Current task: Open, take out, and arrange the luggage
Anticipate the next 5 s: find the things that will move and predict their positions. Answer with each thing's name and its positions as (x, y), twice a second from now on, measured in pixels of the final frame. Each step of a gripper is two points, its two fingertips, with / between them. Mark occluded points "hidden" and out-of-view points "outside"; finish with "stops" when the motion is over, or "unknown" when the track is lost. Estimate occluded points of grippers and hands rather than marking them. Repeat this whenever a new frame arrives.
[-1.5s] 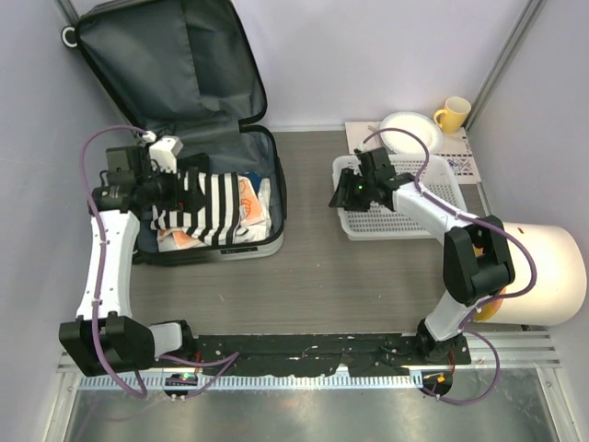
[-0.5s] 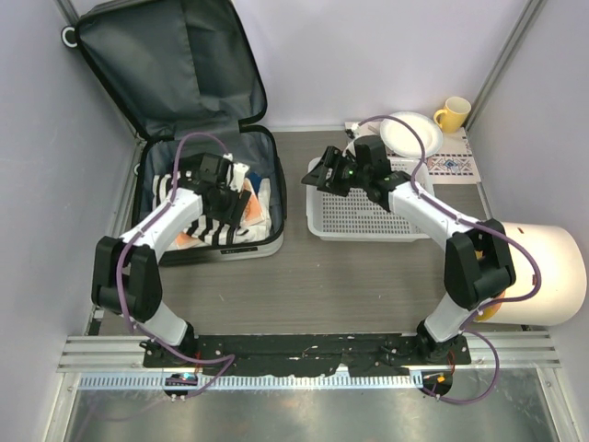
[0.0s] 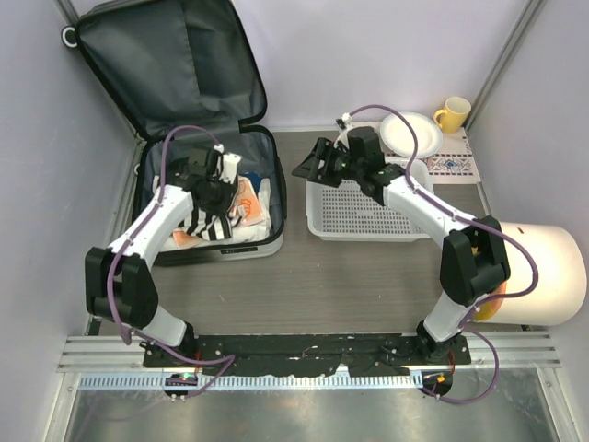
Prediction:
robot's left gripper: (225, 212)/(225, 213) (216, 201)/(219, 202) (214, 211)/(216, 211) (210, 203)/(226, 205) (219, 198)/(236, 200) (220, 193)/(235, 194) (221, 191)/(225, 191) (222, 191)/(236, 193) (219, 194)/(239, 197) (225, 194)/(225, 194) (210, 182)/(210, 182)
robot's right gripper: (293, 173)/(307, 178) (246, 187)/(261, 189) (247, 189)/(262, 190) (243, 191)/(258, 192) (254, 186)/(269, 188) (255, 188)/(270, 190) (255, 187)/(270, 190) (254, 186)/(269, 189) (254, 186)/(269, 189) (254, 186)/(269, 189) (240, 187)/(255, 190)

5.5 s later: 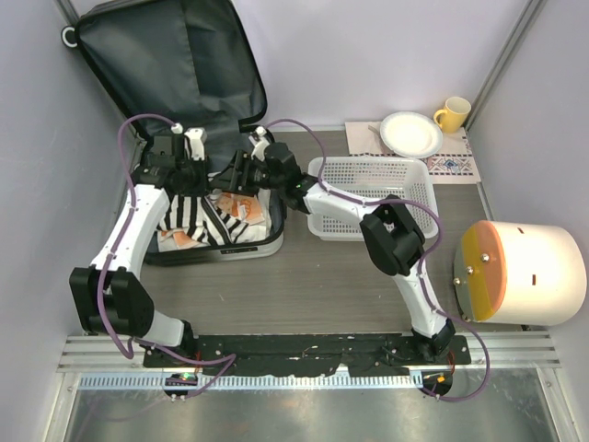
robot's left gripper: (212, 190)/(212, 190) (210, 190)/(210, 190) (211, 192)/(211, 192) (211, 194)/(212, 194) (210, 193)/(210, 193) (213, 196)/(217, 196) (198, 213)/(221, 220) (205, 219)/(228, 232) (201, 220)/(201, 220) (180, 241)/(181, 241) (188, 235)/(212, 260)
robot's right gripper: (210, 184)/(223, 188) (213, 184)/(228, 190) (218, 178)/(233, 190) (206, 181)/(222, 193) (209, 189)/(225, 202) (212, 179)/(212, 179) (222, 169)/(222, 170) (226, 189)/(226, 190) (225, 188)/(225, 189) (219, 217)/(220, 217) (222, 225)/(223, 226)

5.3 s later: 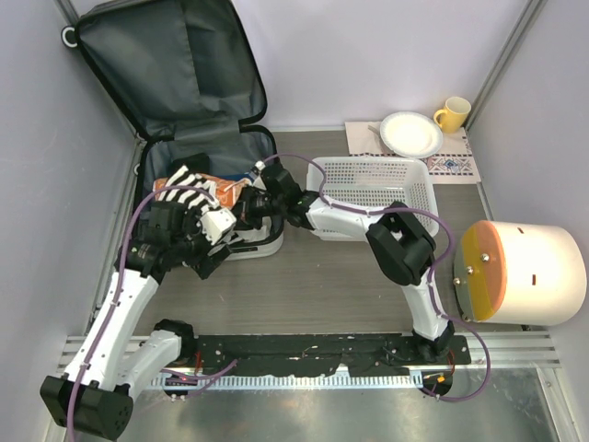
black and white striped cloth: (196, 214) (197, 219) (196, 220) (192, 213) (188, 209) (187, 209) (188, 208) (198, 207) (206, 207) stops
robot's left gripper: (200, 237)/(220, 262) (193, 221)/(221, 235) (193, 228)/(203, 233) (191, 246)/(212, 268) (198, 244)/(217, 263) (201, 236)/(218, 259) (212, 244)/(215, 248) (214, 246)/(214, 247) (216, 221)/(217, 222) (216, 212)/(217, 213) (221, 211)/(222, 211)
robot's right gripper: (219, 228)/(219, 228) (207, 222)/(207, 222) (205, 228)/(205, 228) (213, 246)/(214, 246) (214, 239)/(220, 243) (221, 234)/(232, 240) (227, 224)/(242, 231) (234, 198)/(252, 209) (231, 198)/(248, 212) (237, 203)/(255, 222) (215, 195)/(233, 216)

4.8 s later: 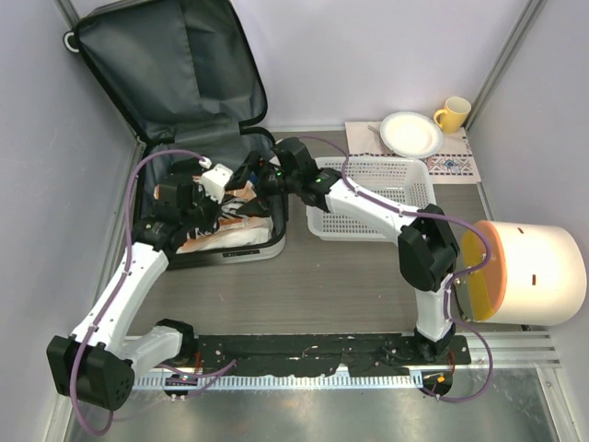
black and white striped cloth: (208, 206) (211, 202) (250, 202) (300, 203) (349, 204) (364, 207) stops
robot's left gripper: (220, 211)/(221, 211) (227, 212)/(228, 212) (222, 200)/(247, 221) (221, 205)/(247, 225) (221, 208)/(247, 228) (211, 210)/(239, 227) (219, 197)/(243, 204) (224, 202)/(242, 204) (229, 214)/(244, 216) (248, 212)/(248, 212) (247, 213)/(265, 216)
robot's right gripper: (219, 191)/(236, 212) (227, 201)/(228, 203) (278, 181)/(279, 182) (337, 179)/(339, 179) (386, 188)/(388, 187) (385, 202)/(405, 196) (365, 165)/(388, 159) (319, 152)/(337, 151) (303, 159)/(320, 157) (304, 159)/(322, 158) (305, 164)/(322, 163)

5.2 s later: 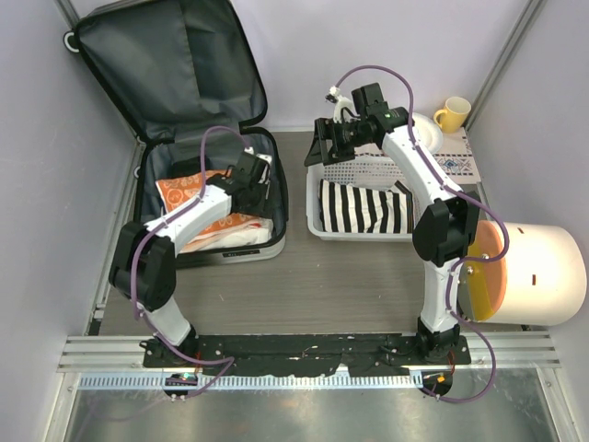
orange patterned towel: (211, 209) (211, 209) (210, 210) (209, 210) (212, 210) (232, 205) (296, 192) (339, 192) (361, 197) (363, 198) (365, 200)
robot's left gripper: (247, 210)/(269, 214) (246, 212)/(263, 216) (247, 211)/(248, 212) (243, 207)/(244, 208) (244, 219)/(245, 219) (260, 213)/(261, 213) (332, 199)/(332, 199) (383, 219)/(384, 220) (392, 222)/(410, 236) (298, 159)/(320, 167) (229, 194)/(244, 204)
robot's right gripper: (305, 164)/(323, 163) (305, 164)/(323, 163) (303, 165)/(320, 164) (256, 175)/(272, 184) (230, 196)/(245, 206) (257, 170)/(257, 170) (337, 147)/(337, 147) (379, 168)/(379, 168) (389, 175)/(405, 172) (375, 139)/(398, 137) (292, 156)/(312, 152)

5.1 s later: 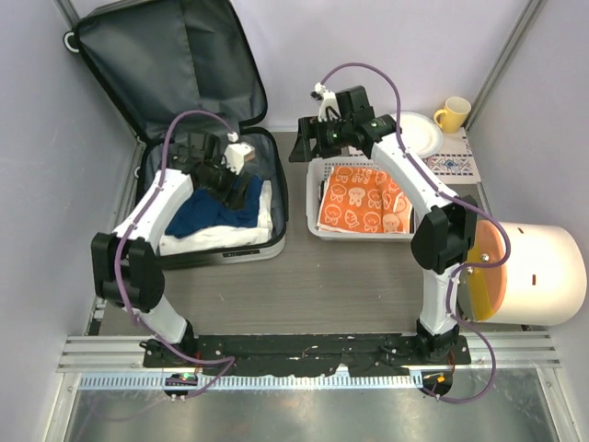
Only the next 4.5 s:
navy blue cloth: (211, 204) (211, 204) (211, 204) (212, 205) (211, 205) (211, 205) (209, 205) (207, 206) (229, 203) (272, 198)
robot's left gripper: (231, 196)/(246, 207) (246, 207)/(255, 220) (246, 212)/(246, 213) (243, 206)/(251, 217) (247, 218)/(250, 223) (242, 210)/(242, 210) (236, 202)/(236, 202) (236, 208)/(236, 208) (246, 204)/(246, 204) (305, 191)/(305, 191)
robot's right gripper: (292, 159)/(311, 155) (295, 164)/(315, 162) (292, 164)/(312, 162) (288, 168)/(307, 168) (288, 168)/(307, 168) (274, 173)/(293, 173) (250, 182)/(268, 191) (232, 190)/(251, 202) (245, 185)/(246, 185) (299, 152)/(300, 153)

